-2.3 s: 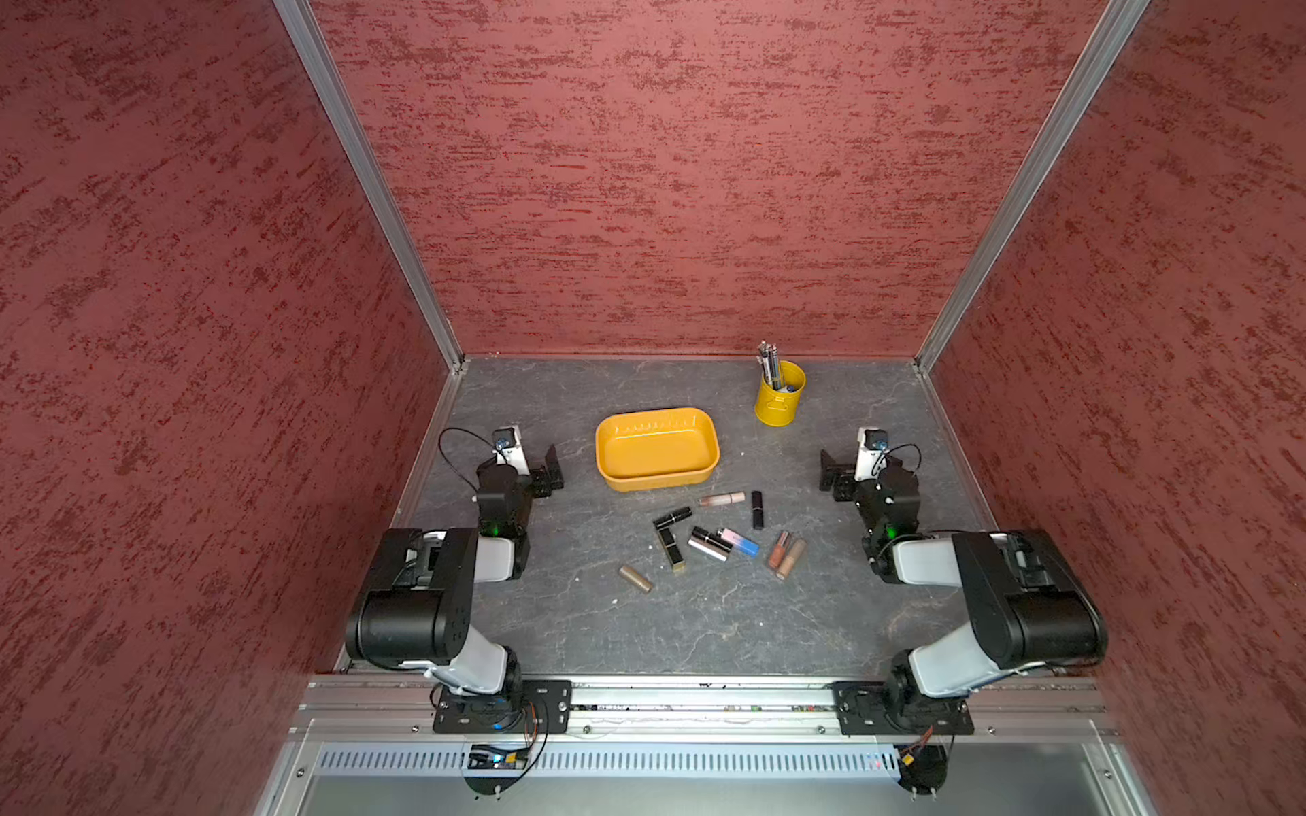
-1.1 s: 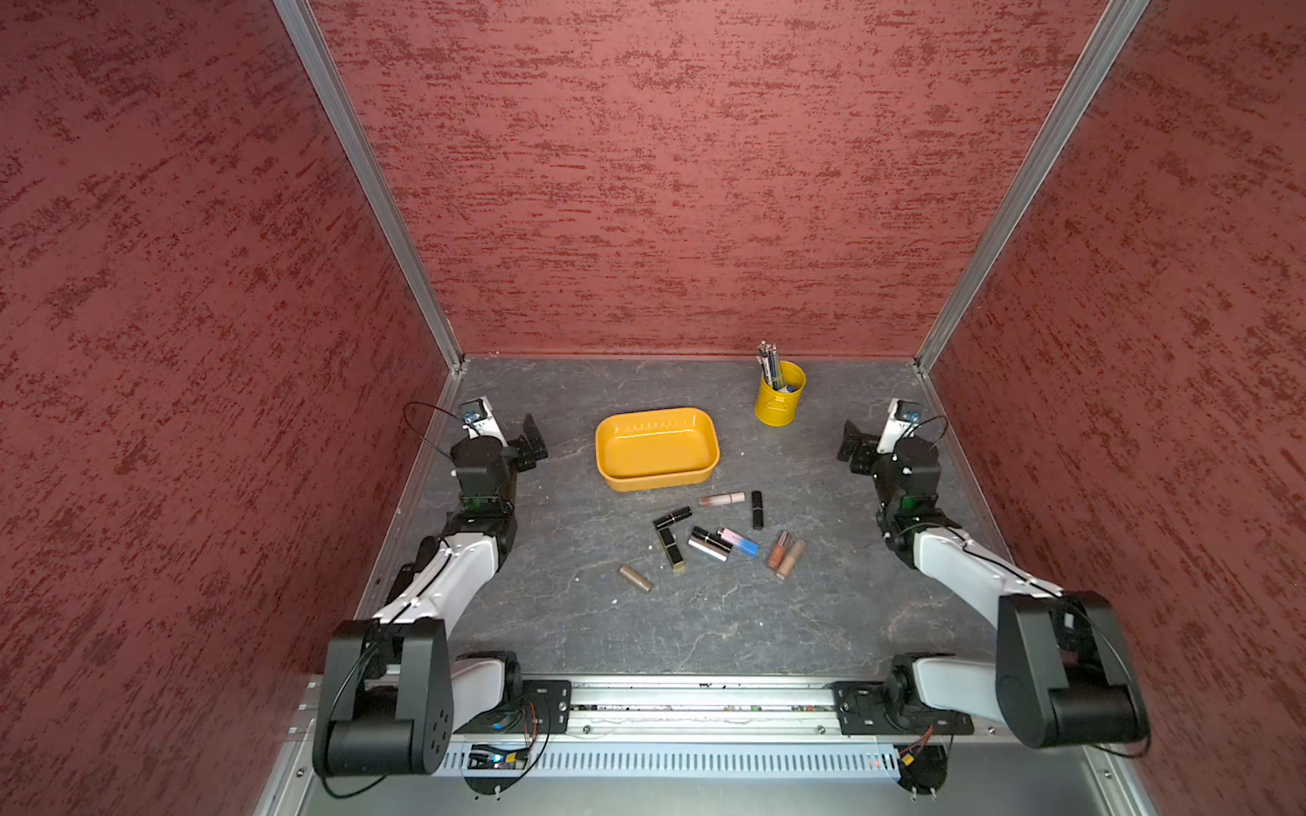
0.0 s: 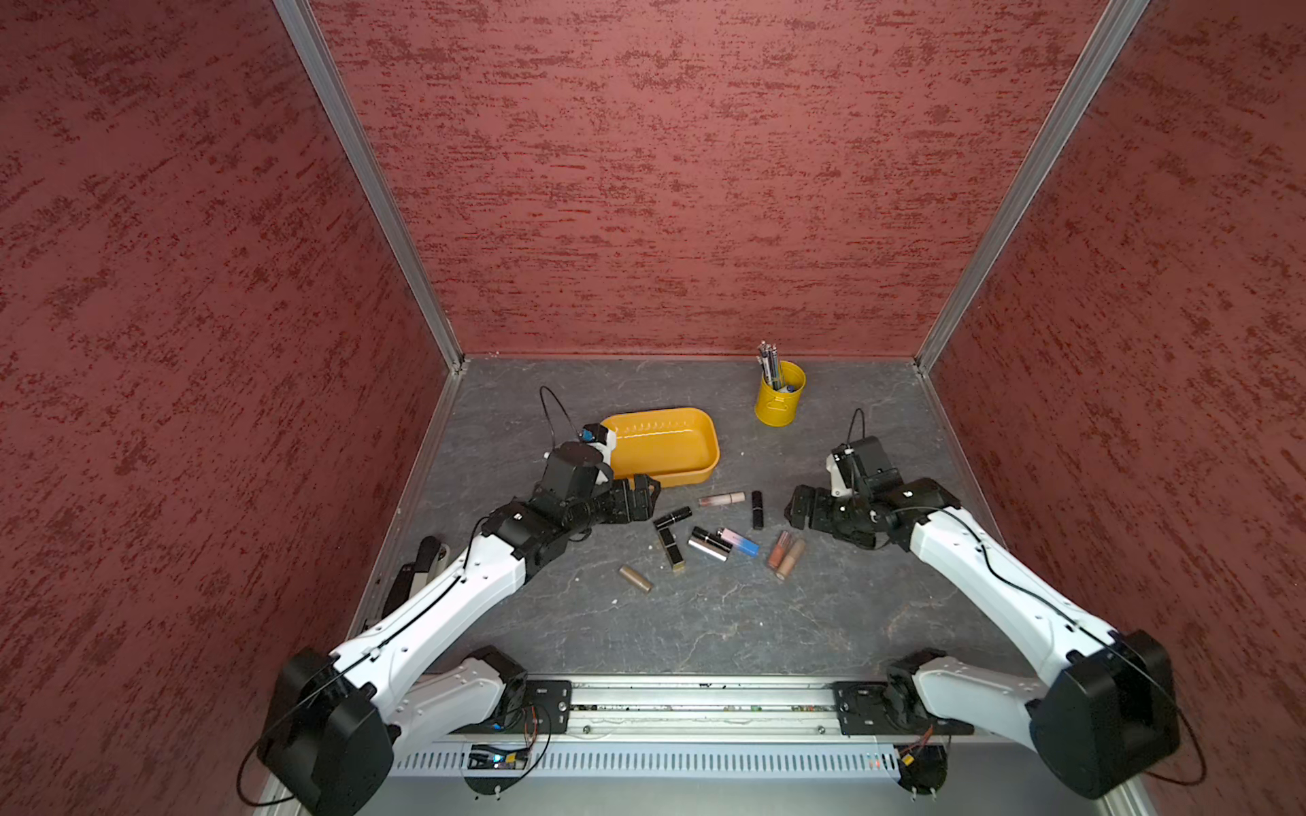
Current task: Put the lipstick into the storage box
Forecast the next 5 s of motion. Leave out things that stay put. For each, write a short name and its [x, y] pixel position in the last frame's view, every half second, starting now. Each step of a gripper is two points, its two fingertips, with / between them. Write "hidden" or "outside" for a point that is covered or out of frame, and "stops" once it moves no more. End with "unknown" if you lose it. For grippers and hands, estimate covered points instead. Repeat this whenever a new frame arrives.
yellow storage box: [657, 447] [657, 447] [657, 447] [658, 447] [659, 447] [667, 471] [673, 477] stops
robot's left gripper: [613, 489]/[659, 487] [572, 467]/[618, 452] [578, 461]/[618, 452] [584, 469]/[614, 463] [594, 472]/[614, 470] [600, 488]/[614, 487] [605, 493]/[620, 492] [578, 460]/[615, 455] [626, 514]/[666, 513] [657, 549]/[697, 552] [657, 548]/[697, 551]
robot's right gripper: [786, 514]/[834, 527] [709, 463]/[755, 469] [695, 443]/[730, 443] [705, 448]/[728, 447] [711, 454]/[727, 453] [725, 478]/[740, 476] [733, 485]/[753, 483] [749, 460]/[782, 459] [781, 535]/[827, 539] [785, 571]/[825, 576] [778, 568]/[815, 573]

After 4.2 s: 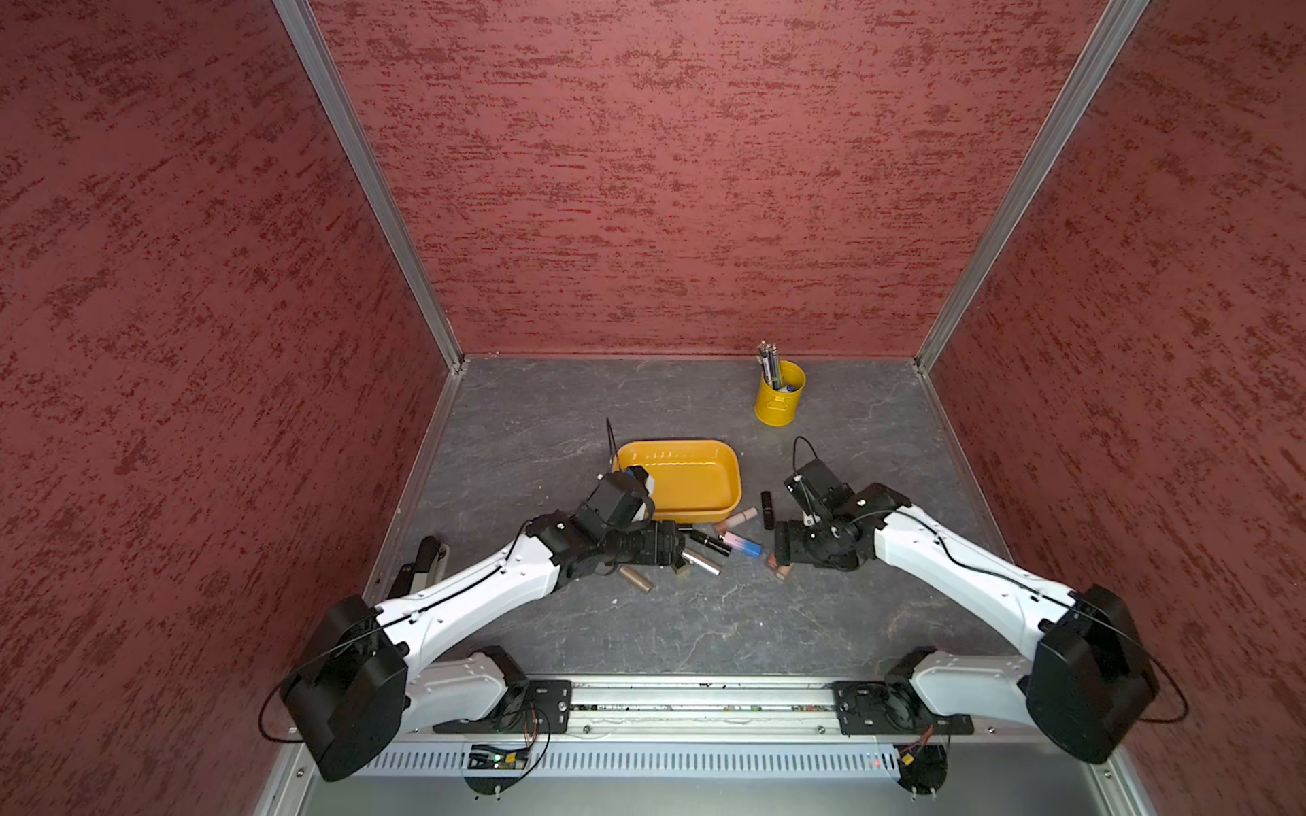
tan lip gloss tube: [790, 557] hidden hidden hidden hidden hidden hidden hidden [740, 493] [707, 492] [697, 492]
robot's left gripper: [644, 541]/[684, 543] [656, 549]/[697, 552] [657, 548]/[698, 551] [657, 548]/[698, 551] [655, 547]/[696, 549] [653, 549]/[695, 550] [654, 547]/[696, 549] [667, 534]/[706, 530] [685, 503]/[709, 502] [694, 498]/[711, 497] [699, 497]/[708, 496]
robot's right gripper: [778, 554]/[824, 558] [781, 568]/[819, 573] [780, 568]/[814, 572] [788, 571]/[813, 573] [792, 578]/[810, 579] [795, 571]/[813, 573] [801, 570]/[813, 570] [796, 539]/[806, 540] [727, 510]/[733, 509] [699, 514]/[703, 513] [694, 517]/[698, 516]

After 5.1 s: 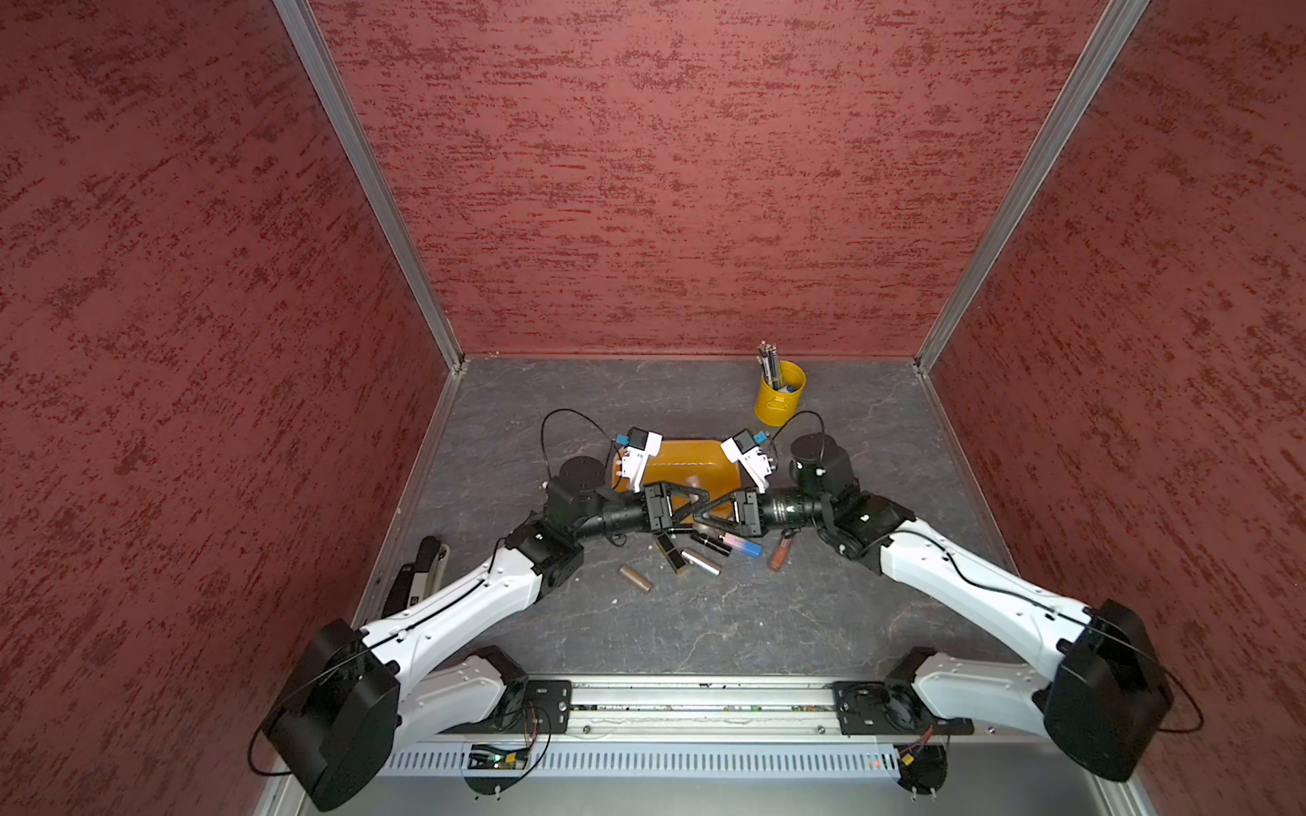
tan lip gloss tube: [696, 492] [680, 485] [664, 479] [652, 477] [644, 482] [638, 488] [634, 490] [632, 492] [635, 492] hidden hidden
robot's left gripper: [700, 497]/[707, 496] [701, 497]/[705, 497] [675, 485]/[681, 483] [642, 462]/[651, 461] [639, 472]/[648, 472] [635, 480]/[644, 481] [632, 485]/[643, 485] [627, 482]/[646, 482] [638, 467]/[663, 467] [653, 456]/[682, 456] [659, 498]/[688, 500]
robot's right gripper: [693, 517]/[697, 516] [693, 518]/[697, 516] [693, 517]/[712, 510] [723, 514]/[756, 510] [741, 525]/[778, 521] [746, 534]/[783, 529] [750, 539]/[788, 534] [758, 540]/[796, 537] [763, 537]/[802, 537] [772, 546]/[812, 551] [770, 551]/[810, 555]

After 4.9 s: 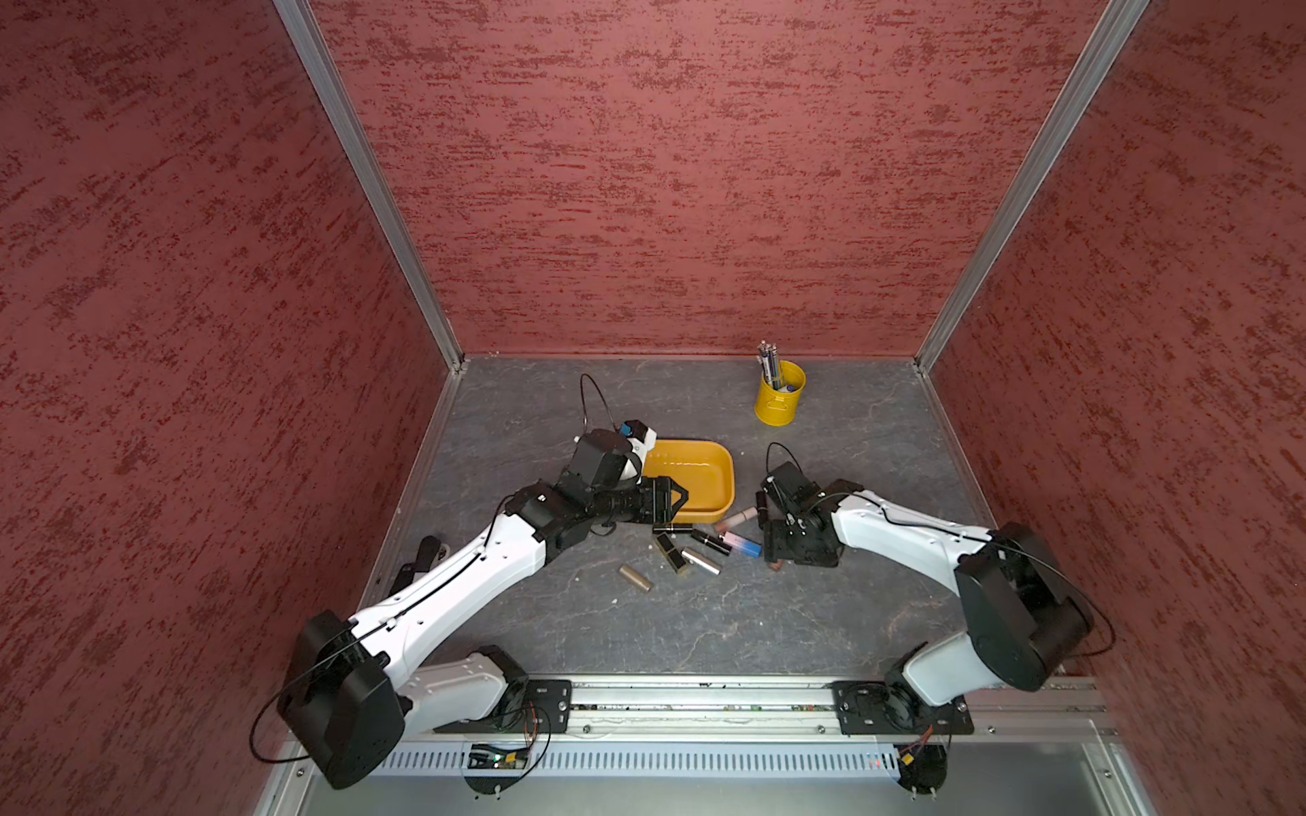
coral lip gloss tube: [780, 549] [782, 551] [785, 554] [775, 541] [758, 518] [737, 496] [710, 487] [706, 492] [705, 492] [700, 491] [681, 478]
robot's left gripper: [658, 495]/[687, 497] [661, 498]/[689, 500] [661, 499]/[689, 500] [660, 502]/[689, 502] [663, 504]/[693, 501] [687, 487]/[708, 480] [698, 475]/[712, 470] [708, 470]/[716, 468] [709, 468]/[713, 467] [705, 471]/[709, 470] [683, 464]/[690, 461]
robot's right gripper: [772, 553]/[812, 557] [770, 549]/[805, 552] [777, 555]/[804, 558] [786, 559]/[799, 561] [776, 547]/[788, 548] [729, 502]/[737, 501] [701, 484]/[706, 483] [700, 488]/[703, 488] [700, 488]/[703, 487] [697, 487]/[706, 486] [701, 488]/[714, 486]

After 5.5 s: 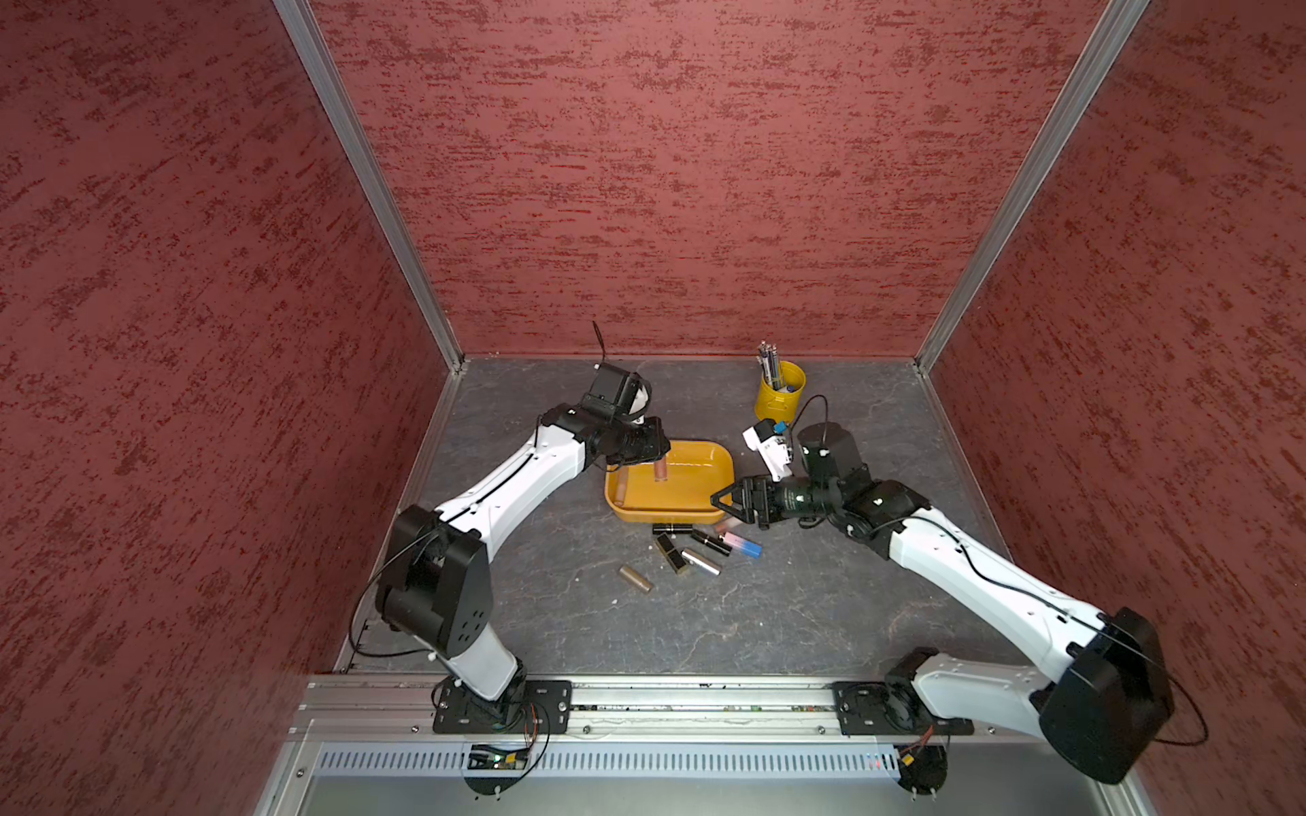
coral lip gloss tube: [661, 465] [651, 471] [641, 476] [637, 479] [633, 484] [633, 486] [633, 486] hidden hidden hidden hidden
robot's left gripper: [657, 448]/[667, 446] [642, 455]/[652, 455] [636, 464]/[647, 465] [632, 469]/[643, 469] [632, 474]/[642, 475] [629, 475]/[643, 477] [631, 472]/[647, 474] [645, 434]/[668, 434] [657, 505]/[682, 503] [668, 506]/[690, 505] [668, 506]/[690, 505]
robot's right gripper: [712, 500]/[733, 497] [723, 508]/[746, 504] [725, 518]/[749, 514] [726, 521]/[750, 518] [727, 521]/[751, 519] [728, 521]/[753, 518] [731, 519]/[756, 516] [753, 515]/[783, 515] stops

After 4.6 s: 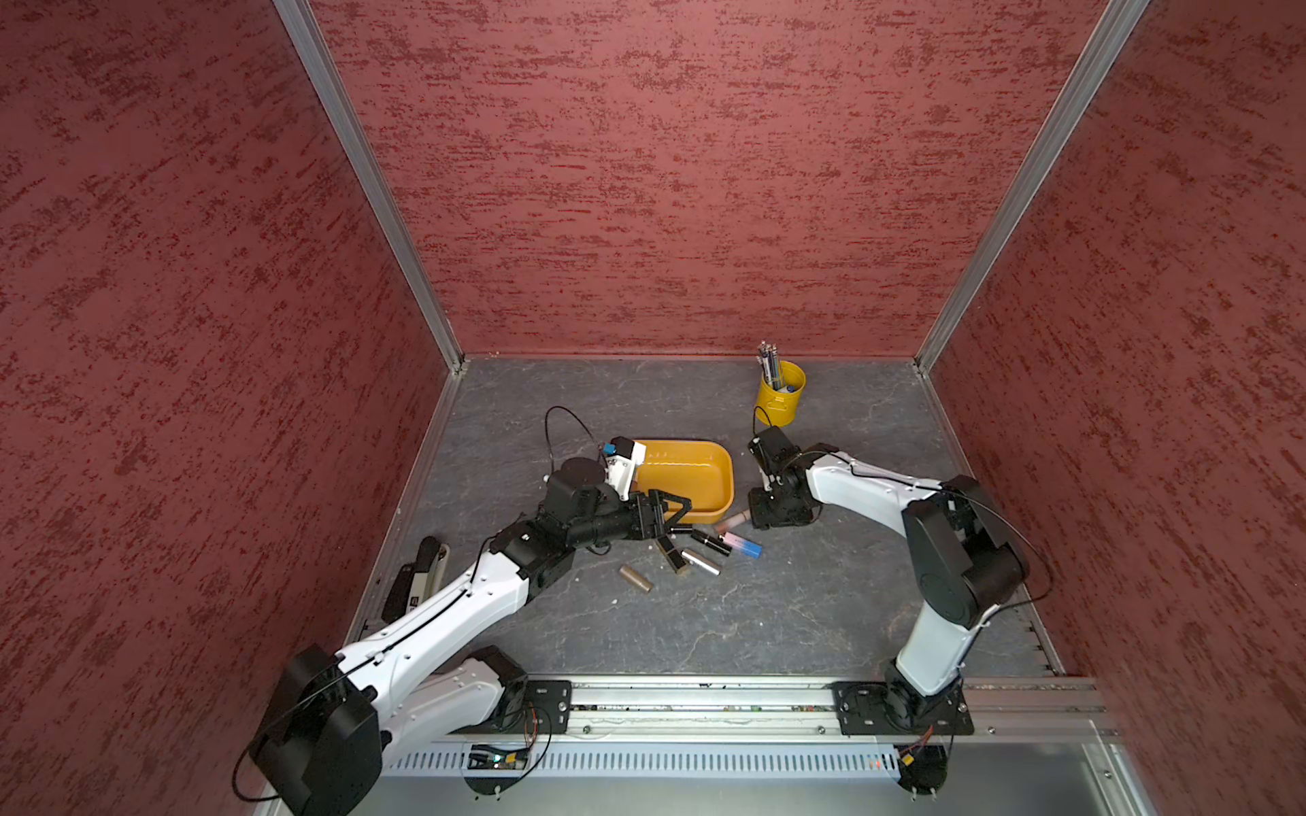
black lipstick with thin band: [761, 510] [764, 511] [766, 512] [767, 508] [763, 501] [733, 491] [724, 494] [720, 498] [718, 500] [695, 496] [660, 478]
robot's left gripper: [668, 506]/[690, 505] [668, 506]/[690, 504] [668, 505]/[690, 504] [670, 504]/[692, 502] [686, 495]/[708, 492] [706, 481]/[720, 478] [712, 475]/[723, 473] [715, 475]/[722, 475] [717, 476]/[720, 476] [692, 471]/[698, 470] [657, 452]/[667, 452]
robot's right gripper: [756, 521]/[784, 519] [756, 516]/[779, 514] [760, 512]/[772, 511] [764, 518]/[774, 517] [756, 499]/[765, 499] [724, 490]/[728, 490] [712, 494]/[714, 494] [709, 496]/[712, 495] [709, 497]/[711, 496] [708, 503]/[718, 501] [730, 505]/[753, 503]

